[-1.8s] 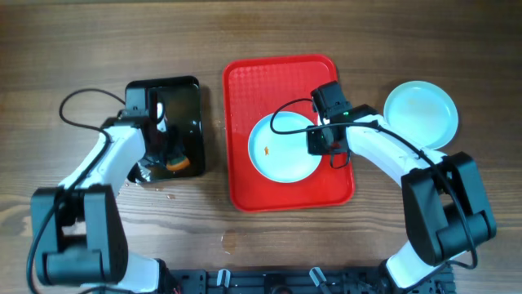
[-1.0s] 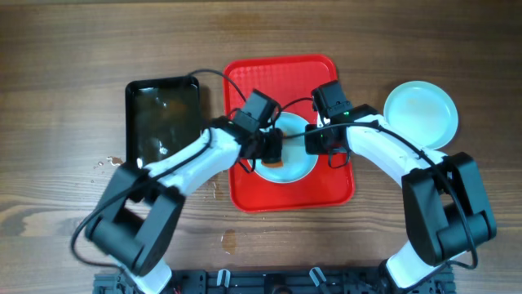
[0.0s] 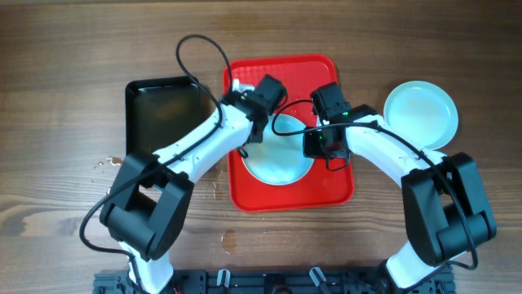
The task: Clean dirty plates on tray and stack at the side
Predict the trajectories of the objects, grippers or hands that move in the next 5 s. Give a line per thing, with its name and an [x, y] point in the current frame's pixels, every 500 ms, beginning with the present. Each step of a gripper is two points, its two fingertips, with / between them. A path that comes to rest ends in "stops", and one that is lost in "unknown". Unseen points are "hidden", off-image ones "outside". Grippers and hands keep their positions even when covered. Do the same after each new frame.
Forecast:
orange and green sponge: hidden [193, 115] [170, 131] [169, 141] stops
light blue plate: [278, 149] [280, 149] [298, 142] [311, 107] [315, 106] [316, 106] [315, 109] [314, 116] [314, 125] [350, 118] [442, 103]
robot's left gripper: [234, 128]/[234, 128] [184, 111]/[184, 111] [167, 127]/[169, 126] [163, 135]/[177, 131] [160, 136]/[180, 130] [151, 138]/[189, 128] stops
robot's right gripper: [313, 151]/[314, 151] [316, 149]/[316, 149] [334, 133]/[335, 133] [338, 103]/[338, 103] [342, 101]/[342, 101] [343, 102]/[343, 102] [337, 105]/[338, 104] [332, 110]/[332, 110] [340, 114]/[341, 114] [379, 112]/[380, 112] [479, 125]/[479, 125]

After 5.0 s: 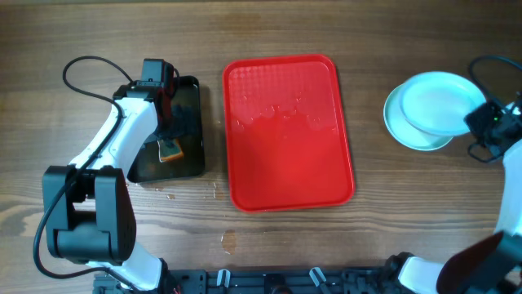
light blue plate: [442, 103] [421, 115] stops
robot's left gripper: [151, 138]/[189, 128] [151, 138]/[189, 128] [151, 138]/[189, 128] [151, 138]/[189, 128] [152, 138]/[189, 128] [152, 138]/[189, 128] [152, 138]/[189, 128] [156, 126]/[199, 120] [117, 144]/[162, 138] [134, 152]/[175, 150] [145, 157]/[183, 155]
robot's right gripper: [479, 125]/[479, 125] [442, 113]/[453, 127] [378, 127]/[416, 130] [378, 168]/[426, 155] [363, 167]/[408, 153] [357, 158]/[401, 144] stops

